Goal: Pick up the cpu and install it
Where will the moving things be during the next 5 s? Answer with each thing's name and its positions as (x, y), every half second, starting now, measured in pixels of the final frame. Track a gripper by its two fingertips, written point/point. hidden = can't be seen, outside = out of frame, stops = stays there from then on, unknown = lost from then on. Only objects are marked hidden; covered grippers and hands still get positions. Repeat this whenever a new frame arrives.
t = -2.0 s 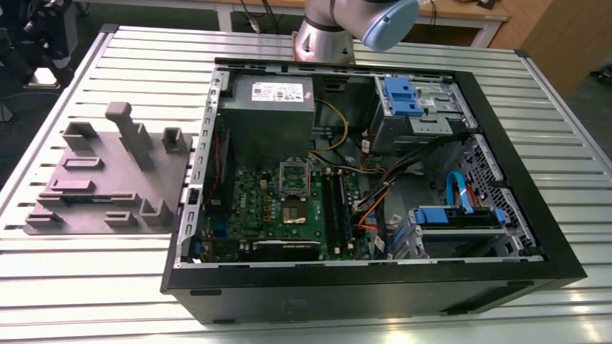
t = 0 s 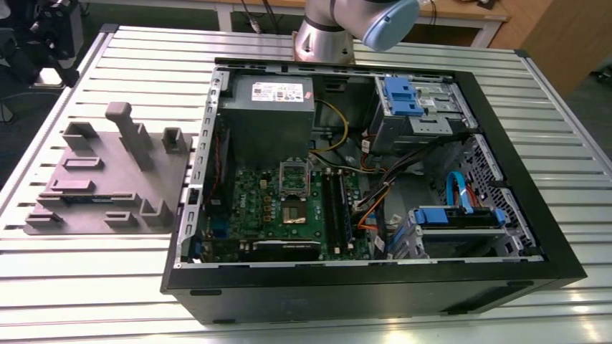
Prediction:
square silver CPU: (48, 77) (49, 77) (50, 77) (51, 77) (52, 77) (59, 77) (59, 77) (62, 77) (64, 77) stops
gripper: (76, 91)/(44, 91) (77, 91)/(45, 91) (78, 91)/(45, 91) (79, 91)/(46, 91) (80, 91)/(48, 91) (86, 92)/(54, 91) (87, 92)/(55, 91) (88, 92)/(56, 91) (91, 92)/(59, 91) stops

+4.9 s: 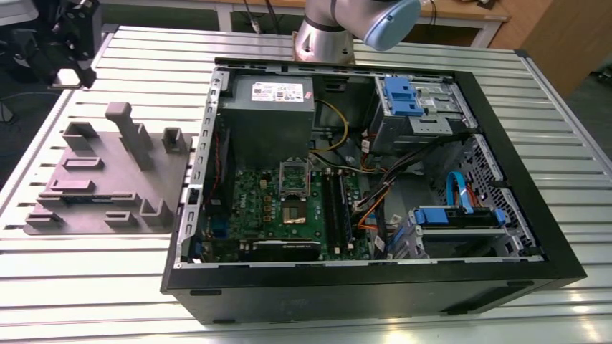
square silver CPU: (67, 77) (69, 77) (70, 78) (71, 78) (72, 78) (74, 78) (74, 78) (77, 78) (80, 79) stops
gripper: (93, 92)/(61, 91) (95, 92)/(62, 91) (96, 92)/(64, 91) (97, 92)/(65, 91) (98, 92)/(66, 91) (99, 92)/(67, 91) (100, 92)/(68, 91) (104, 92)/(72, 91) (106, 92)/(74, 91) (109, 92)/(77, 91) (113, 92)/(81, 91)

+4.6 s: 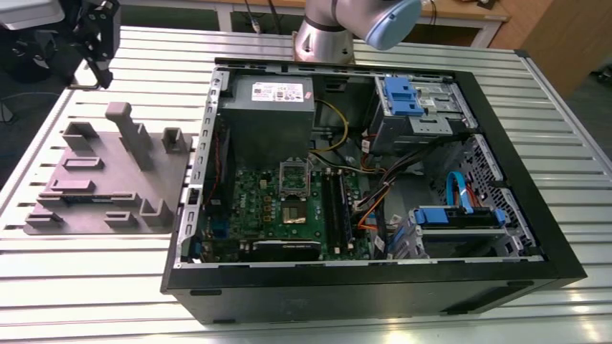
square silver CPU: (83, 79) (85, 80) (87, 81) (89, 82) (93, 83) (97, 83) (102, 83) stops
gripper: (110, 92)/(77, 91) (114, 92)/(82, 91) (116, 93)/(84, 93) (116, 96)/(84, 95) (119, 96)/(87, 96) (124, 96)/(92, 96) (124, 96)/(92, 96) (128, 96)/(96, 96) stops

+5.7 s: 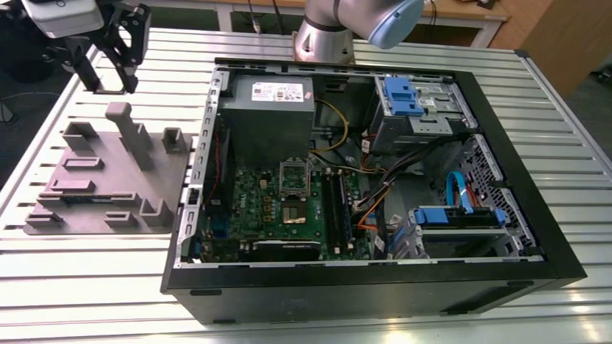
square silver CPU: (108, 83) (110, 83) (111, 84) (113, 84) (115, 84) (116, 84) (118, 84) (119, 84) (121, 84) (125, 84) (128, 85)
gripper: (134, 96)/(102, 96) (136, 96)/(104, 96) (138, 96)/(106, 96) (139, 96)/(107, 96) (140, 96)/(109, 96) (142, 96)/(110, 96) (144, 96)/(112, 96) (145, 96)/(113, 96) (150, 96)/(118, 96) stops

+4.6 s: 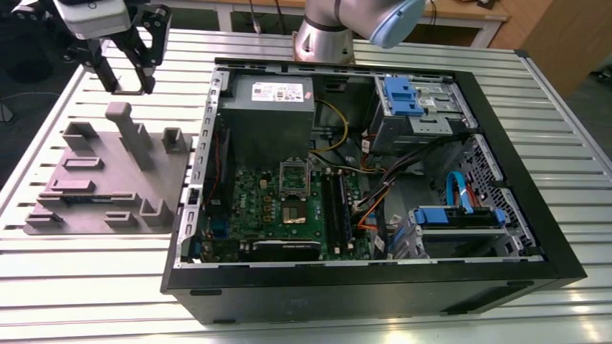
square silver CPU: (126, 84) (128, 85) (130, 85) (132, 86) (133, 86) (135, 86) (136, 86) (137, 87) (137, 89) (140, 90) (142, 91)
gripper: (152, 96)/(120, 96) (153, 96)/(122, 96) (155, 96)/(123, 96) (157, 98)/(125, 97) (157, 98)/(125, 98) (157, 98)/(125, 98) (161, 98)/(129, 98) (162, 98)/(130, 98) (161, 101)/(129, 100) (164, 101)/(132, 101) (167, 102)/(135, 102)

